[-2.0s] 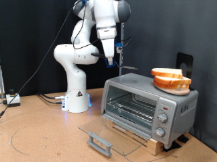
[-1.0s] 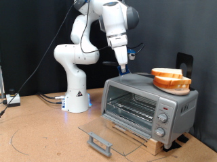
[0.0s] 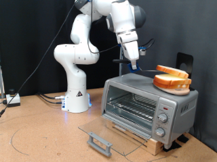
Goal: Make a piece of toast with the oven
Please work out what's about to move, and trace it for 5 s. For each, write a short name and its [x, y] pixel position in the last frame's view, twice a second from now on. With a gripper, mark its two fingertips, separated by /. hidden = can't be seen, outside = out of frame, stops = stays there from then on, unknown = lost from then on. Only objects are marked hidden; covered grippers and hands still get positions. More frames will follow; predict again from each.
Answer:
spatula with black handle and blue block: [136, 66] [142, 68] [149, 70] [153, 71] [151, 73] [150, 74] [150, 73] [151, 73] [152, 72] [148, 70] [143, 69]
slice of bread: [173, 72] [173, 71] [173, 70] [173, 68] [169, 70] [168, 72] [169, 71] [170, 71] [171, 70] [167, 68] [163, 67]
gripper: [134, 68]/[133, 67] [143, 72]/[142, 70] [148, 74]/[147, 72] [154, 73]/[152, 72] [150, 76]/[148, 74] [149, 76]/[147, 74] [149, 75]/[147, 73] [150, 74]/[148, 72] [152, 74]/[150, 72] [149, 69]/[146, 67] [140, 69]/[138, 66]

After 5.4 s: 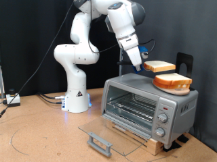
spatula with black handle and blue block: [139, 67] [130, 68] [113, 67] [95, 66] [86, 67] [84, 80] [87, 95] [97, 101] [108, 101] [114, 100] [110, 99]
slice of bread: [160, 66] [152, 67] [135, 67] [118, 68] [109, 69] [107, 84] [110, 99] [119, 104] [129, 103] [133, 103] [129, 104]
gripper: [138, 69]/[137, 67] [130, 71]/[129, 68] [112, 70]/[112, 67] [94, 69]/[95, 66] [81, 68]/[84, 66] [81, 84]/[83, 82] [84, 99]/[86, 96] [94, 106]/[94, 102] [109, 104]/[106, 101] [116, 102]/[112, 99] [112, 102]/[108, 100]

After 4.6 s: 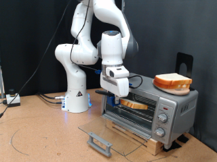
spatula with black handle and blue block: [114, 100] [109, 99] [103, 95] [108, 96] [115, 97] [114, 99] [108, 100] [110, 98] [110, 97] [109, 96] [91, 98]
slice of bread: [133, 104] [128, 104] [122, 101] [127, 102] [134, 103] [134, 104] [133, 105] [135, 102] [136, 101] [137, 101] [136, 107]
gripper: [116, 102]/[112, 100] [111, 102]/[107, 99] [105, 98]/[100, 96] [107, 97]/[101, 95] [116, 99]/[112, 97] [116, 101]/[112, 99] [109, 103]/[105, 101] [110, 100]/[106, 98] [114, 99]/[109, 96] [109, 98]/[107, 96] [90, 100]/[90, 96]

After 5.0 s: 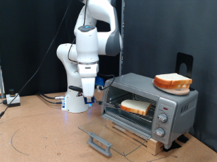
spatula with black handle and blue block: [91, 98] [85, 97] [94, 82] [101, 72] [114, 65] [127, 61] [134, 61] [133, 68] [130, 73] stops
gripper: [90, 100]/[90, 96] [83, 99]/[83, 96] [94, 84]/[93, 81] [100, 71]/[99, 69] [115, 67]/[112, 65] [127, 63]/[123, 61] [135, 63]/[132, 61] [133, 69]/[130, 67] [131, 73]/[128, 71] [135, 72]/[129, 67] [135, 61]/[129, 57]

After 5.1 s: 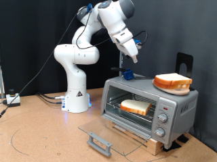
gripper: [135, 62]/[129, 58] [125, 63]/[122, 59] [110, 68]/[109, 64] [98, 72]/[98, 67] [94, 76]/[97, 69] [87, 85]/[97, 73] [82, 89]/[93, 76] [69, 97]/[81, 83] [60, 108]/[73, 93] [62, 111]/[74, 95] [61, 121]/[72, 105]

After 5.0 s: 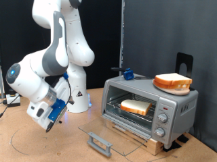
glass oven door with grey handle: [114, 135] [114, 135] [114, 135] [114, 134] [114, 133] [114, 130] [116, 122] [121, 115] [126, 109] [131, 106] [131, 106]
gripper: [61, 121]/[72, 105] [62, 130]/[73, 114] [66, 128]/[75, 111] [69, 132]/[77, 115] [83, 131]/[90, 115] [89, 121]/[93, 103] [91, 110]/[94, 93] [96, 101]/[98, 83] [105, 90]/[105, 73] [112, 84]/[113, 67] [100, 85]/[104, 68]

